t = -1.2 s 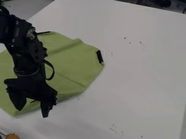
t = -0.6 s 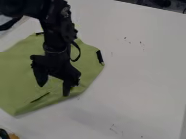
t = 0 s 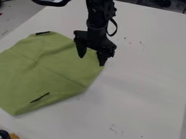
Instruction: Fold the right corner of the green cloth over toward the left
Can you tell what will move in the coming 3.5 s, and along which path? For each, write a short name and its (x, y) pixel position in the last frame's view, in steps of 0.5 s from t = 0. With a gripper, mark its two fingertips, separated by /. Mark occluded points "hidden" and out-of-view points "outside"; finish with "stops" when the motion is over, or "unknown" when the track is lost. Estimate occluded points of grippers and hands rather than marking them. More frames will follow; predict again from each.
green cloth: (44, 73) (46, 72) (49, 69) (51, 68) (49, 68) (44, 69) (39, 70) (36, 71)
black robot gripper: (81, 58)/(101, 66) (86, 59)/(104, 64) (91, 56)/(108, 60) (94, 55)/(108, 59) (91, 50)/(100, 52) (70, 44)/(76, 44) (44, 56)/(51, 53) (24, 68)/(31, 65)

